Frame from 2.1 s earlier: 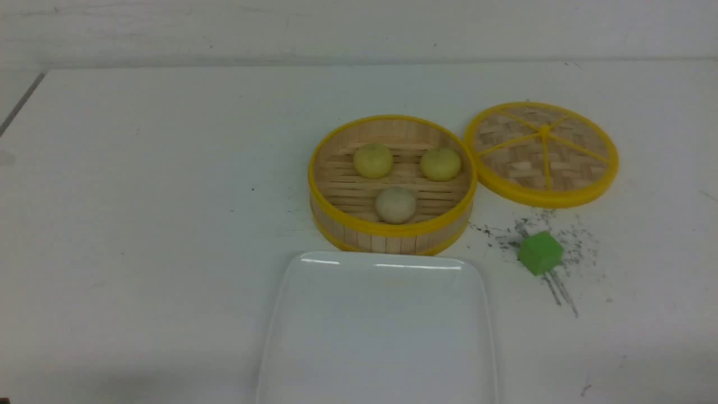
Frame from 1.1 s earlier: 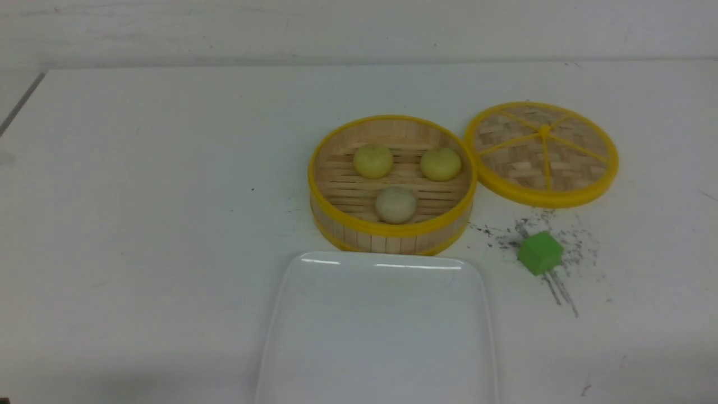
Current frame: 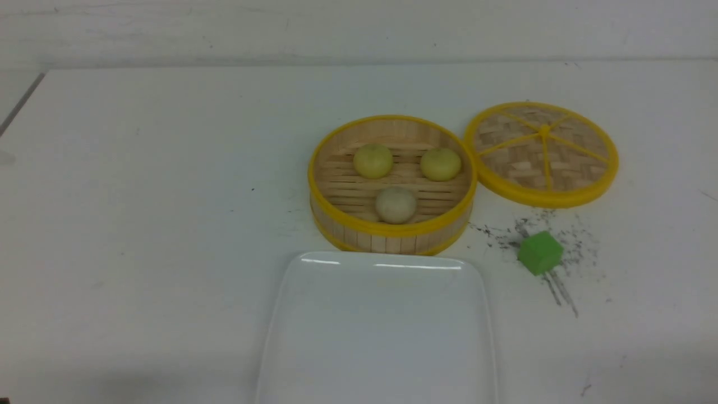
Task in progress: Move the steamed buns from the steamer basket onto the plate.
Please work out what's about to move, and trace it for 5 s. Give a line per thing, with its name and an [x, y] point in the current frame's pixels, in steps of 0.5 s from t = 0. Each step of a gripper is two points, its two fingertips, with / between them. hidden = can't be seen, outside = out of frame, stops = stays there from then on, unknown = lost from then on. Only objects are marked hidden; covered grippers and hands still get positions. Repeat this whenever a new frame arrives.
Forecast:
robot's left gripper: outside outside outside outside outside outside outside outside outside [112, 136]/[133, 128] [134, 148]/[155, 142]
robot's right gripper: outside outside outside outside outside outside outside outside outside [614, 53]/[629, 48] [481, 127]/[489, 118]

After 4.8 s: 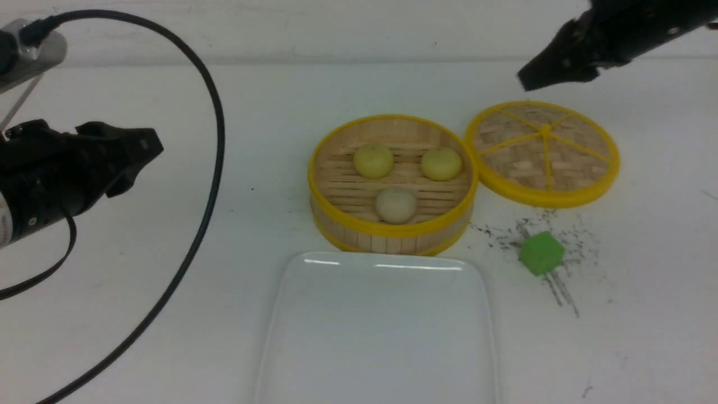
yellow steamed bun: [441, 164] [441, 164] [441, 164] [441, 164] [442, 165] [442, 155] [441, 100] [453, 54] [462, 116] [463, 232] [463, 348]
robot's left gripper: [134, 148]/[155, 141] [135, 149]/[155, 142] [135, 149]/[156, 143] [134, 148]/[155, 143] [133, 148]/[154, 142] [129, 147]/[150, 141] [114, 143]/[136, 136] stops
robot's right gripper: [519, 83]/[530, 76] [461, 138]/[469, 129] [443, 144]/[452, 132] [434, 165]/[450, 145] [438, 169]/[446, 156] [440, 158]/[440, 158] [447, 86]/[447, 85] [439, 13]/[440, 12] [482, 169]/[483, 169] [474, 357]/[475, 357] [458, 385]/[459, 383]

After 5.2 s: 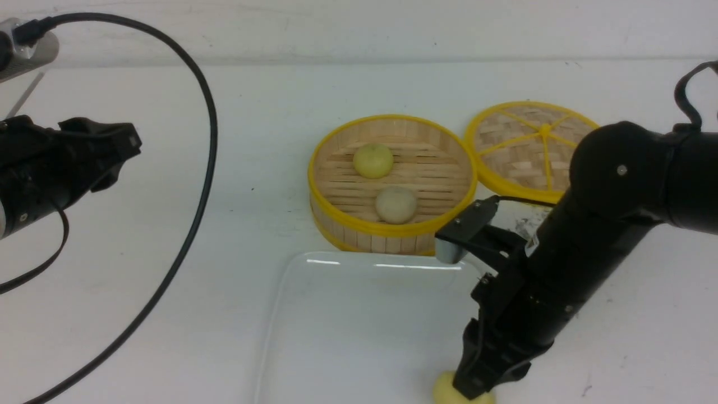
white steamed bun: [396, 205] [396, 205] [396, 205] [396, 205] [396, 205] [396, 205] [394, 203] [422, 181] [457, 153] [466, 213] [462, 267]
robot's right gripper: [460, 388]/[465, 380] [450, 393]/[469, 363] [442, 190]/[464, 157] [450, 132]/[478, 110] [399, 177]/[422, 160] [390, 203]/[411, 188] [389, 198]/[391, 196] [403, 172]/[403, 172] [456, 126]/[456, 126] [464, 252]/[464, 252] [457, 322]/[458, 321]

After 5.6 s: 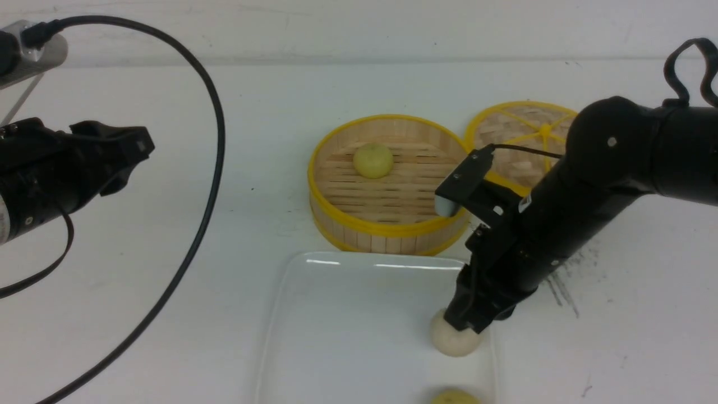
white steamed bun: [457, 332] [466, 351] stops
robot's left gripper: [125, 145]/[146, 139] [131, 141]/[152, 135] [137, 83]/[158, 78] [157, 99]/[178, 96] [169, 90]/[189, 89] [233, 118]/[248, 117] [261, 56]/[280, 53] [299, 74]/[320, 67] [329, 127]/[345, 123] [325, 59]/[339, 58] outside
robot's right gripper: [450, 320]/[455, 313] [435, 313]/[456, 280] [481, 133]/[519, 93] outside outside outside outside outside outside outside outside

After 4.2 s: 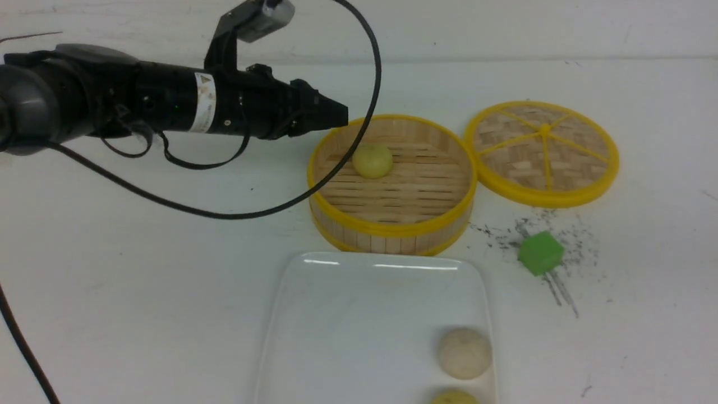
robot's left gripper: [331, 120]/[345, 118] [315, 4]/[332, 4] outside outside outside [69, 119]/[97, 117] [253, 75]/[271, 87] [272, 87]/[297, 98] [325, 105]/[351, 112] [349, 137]/[375, 146] [347, 141]/[371, 155]

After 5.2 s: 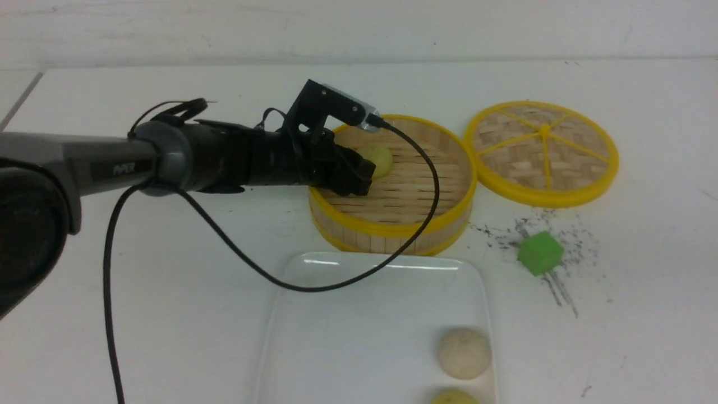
yellow steamed bun: [374, 160] [374, 159] [375, 147] [371, 115] [338, 110] [277, 254] [306, 369] [345, 366] [345, 386] [339, 391] [332, 396]
robot's left gripper: [348, 156]/[371, 169] [356, 151]/[378, 164] [367, 156]/[368, 157] [367, 97]/[368, 98] [328, 96]/[329, 96] [285, 246]/[287, 246] [295, 363]/[297, 363] [335, 352]/[336, 353] [329, 354]/[342, 362] [328, 302]/[351, 316] [262, 78]/[296, 93]

